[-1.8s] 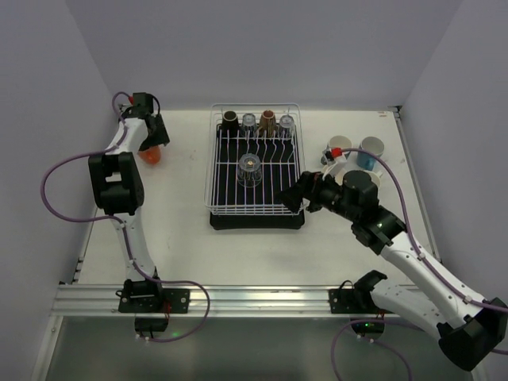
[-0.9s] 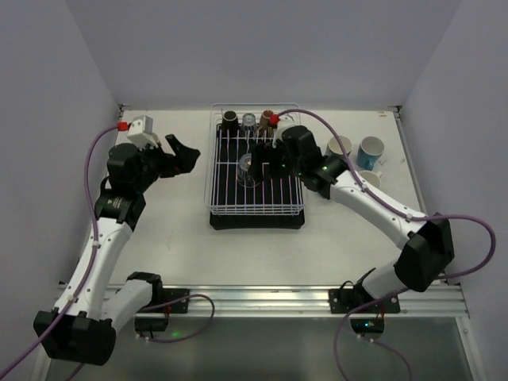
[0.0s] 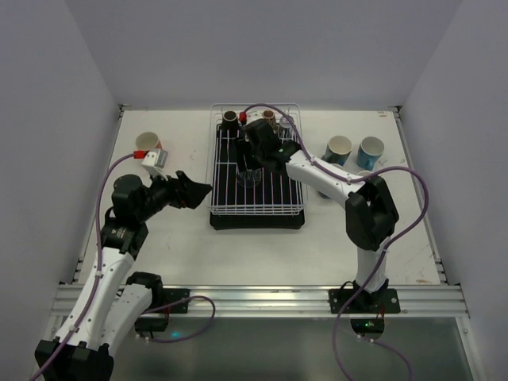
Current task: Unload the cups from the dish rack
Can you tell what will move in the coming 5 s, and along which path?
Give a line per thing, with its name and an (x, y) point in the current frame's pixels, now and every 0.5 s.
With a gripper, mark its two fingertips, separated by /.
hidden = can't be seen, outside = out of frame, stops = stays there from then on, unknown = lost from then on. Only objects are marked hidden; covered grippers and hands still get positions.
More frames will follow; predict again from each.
large clear glass tumbler: (249, 170) (249, 166) (240, 166) (230, 167) hidden (184, 143) (184, 150) stops
robot's left gripper: (191, 183)/(210, 187) (209, 177)/(220, 180) (235, 175)/(240, 178) (236, 158)/(237, 158) (198, 118)/(200, 118) (193, 144)/(195, 144) (190, 152)/(198, 152) (178, 136)/(203, 134) (189, 157)/(210, 159) (199, 185)/(218, 194) (202, 186)/(221, 196)
robot's right gripper: (240, 162)/(257, 157) (252, 153)/(270, 150) (242, 164)/(252, 163) (241, 172)/(252, 174) (266, 182)/(284, 180) (271, 190)/(291, 185) (269, 185)/(290, 181) (269, 163)/(285, 161) (262, 131)/(273, 129) (259, 110)/(278, 109) (259, 116)/(274, 115)

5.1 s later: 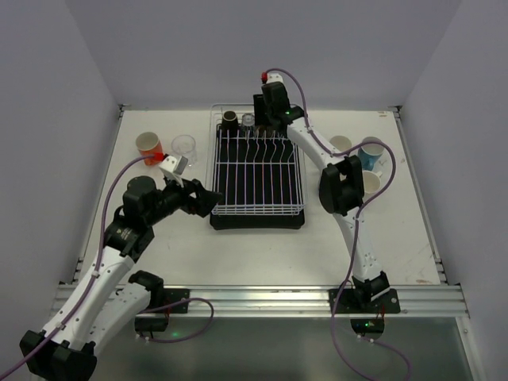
small tan-brown mug: (268, 122) (268, 117) (267, 120) (262, 162) (257, 175) (253, 175) (219, 148) (175, 171) (164, 184) stops
robot's left gripper: (202, 186)/(222, 195) (202, 186)/(222, 195) (212, 178)/(229, 185) (237, 174)/(245, 177) (250, 178)/(255, 180) (254, 175)/(254, 175) (225, 147)/(226, 147) (167, 169)/(169, 169) (171, 185)/(173, 185) (156, 180)/(182, 173) (163, 154)/(189, 152)
robot's right gripper: (259, 116)/(274, 114) (263, 113)/(278, 111) (266, 95)/(282, 95) (271, 162)/(278, 162) (265, 168)/(268, 168) (261, 167)/(262, 169) (263, 178)/(267, 178) (275, 186)/(287, 182) (278, 194)/(293, 190) (272, 185)/(289, 181) (242, 140)/(260, 138)

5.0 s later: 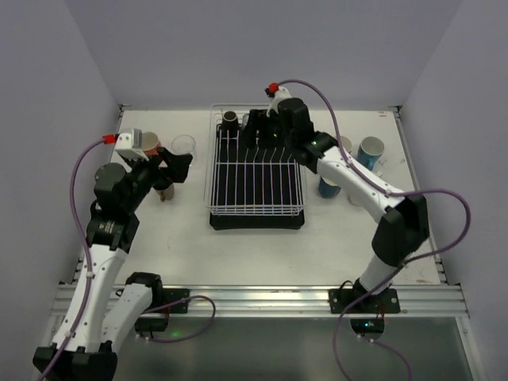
small black mug with brown interior: (230, 122) (230, 122) (230, 122) (230, 122) (230, 122) hidden hidden hidden hidden (236, 132) (247, 155)
robot's left gripper: (165, 157)/(190, 156) (183, 176)/(209, 184) (186, 179)/(212, 187) (186, 179)/(212, 186) (201, 162)/(225, 165) (228, 119)/(249, 120) (223, 113)/(241, 114) (224, 118)/(238, 119) (223, 109)/(238, 110) (220, 121)/(233, 120) (239, 160)/(244, 159)
robot's right gripper: (241, 136)/(257, 135) (225, 116)/(244, 114) (218, 116)/(238, 114) (217, 115)/(240, 113) (236, 84)/(258, 83) (288, 136)/(293, 136) (291, 142)/(297, 141) (288, 144)/(294, 143) (275, 149)/(290, 146) (265, 157)/(276, 154) (254, 184)/(261, 181)

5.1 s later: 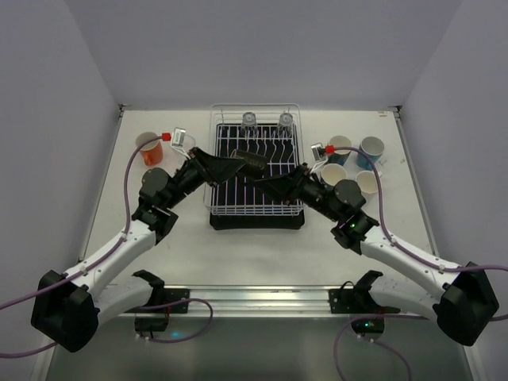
small black mug with brown interior: (250, 163) (256, 171) (263, 182) (317, 199) (337, 215) (330, 215) stops
robot's left gripper: (239, 159)/(244, 160) (246, 169)/(250, 170) (233, 167)/(242, 171) (195, 168)/(220, 178) (187, 184)/(214, 193) (193, 185)/(219, 194) (215, 149)/(239, 153) (239, 125)/(260, 128) (240, 114)/(260, 117) (243, 115)/(255, 117) (241, 89)/(254, 90)
robot's right gripper: (255, 183)/(262, 180) (253, 176)/(256, 174) (260, 184)/(260, 183) (323, 198)/(324, 198) (327, 211)/(328, 211) (314, 215)/(326, 216) (313, 192)/(333, 193) (308, 206)/(324, 203) (303, 207)/(316, 201) (299, 206)/(312, 200) (286, 190)/(298, 187)

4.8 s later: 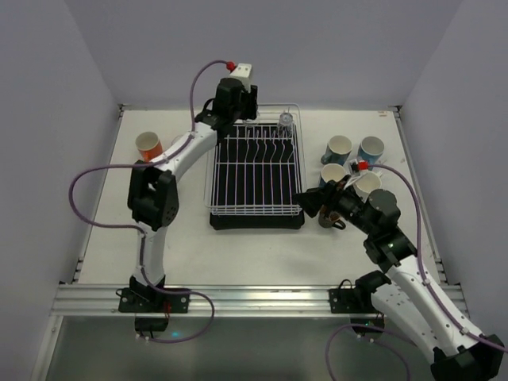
small clear glass: (250, 116) (249, 130) (248, 163) (248, 173) (251, 197) hidden hidden (264, 257) stops
robot's left gripper: (244, 104)/(257, 106) (235, 120)/(245, 119) (238, 153)/(242, 152) (239, 161)/(242, 161) (230, 157)/(243, 161) (166, 166)/(195, 171) (160, 180)/(190, 182) (159, 179)/(189, 182) (200, 156)/(225, 161) (246, 136)/(268, 138) (274, 116)/(294, 121)
robot's right gripper: (293, 196)/(306, 191) (270, 185)/(280, 180) (258, 183)/(265, 179) (246, 180)/(252, 175) (249, 190)/(249, 189) (267, 260)/(268, 259) (259, 266)/(260, 265) (253, 269)/(262, 260) (268, 222)/(279, 215) (314, 186)/(321, 184) (315, 183)/(322, 182)

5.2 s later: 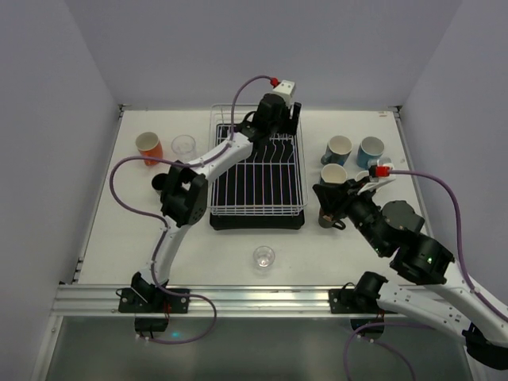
small clear glass: hidden hidden hidden (279, 93) (269, 122) (257, 154) (257, 158) (262, 167) (260, 203) hidden hidden
robot's left gripper: (279, 116)/(298, 121) (280, 119)/(297, 124) (283, 116)/(295, 119) (279, 93)/(292, 97) (253, 113)/(265, 114) (244, 150)/(250, 149) (245, 155)/(246, 156) (242, 160)/(245, 162) (190, 165)/(214, 170) (143, 185)/(174, 185) (141, 189)/(172, 188)
robot's right gripper: (314, 185)/(321, 183) (308, 187)/(315, 185) (301, 192)/(308, 189) (286, 196)/(296, 192) (264, 186)/(279, 179) (254, 180)/(267, 171) (249, 173)/(258, 165) (253, 170)/(255, 169) (259, 234)/(261, 233) (265, 261)/(266, 260) (260, 261)/(261, 259)

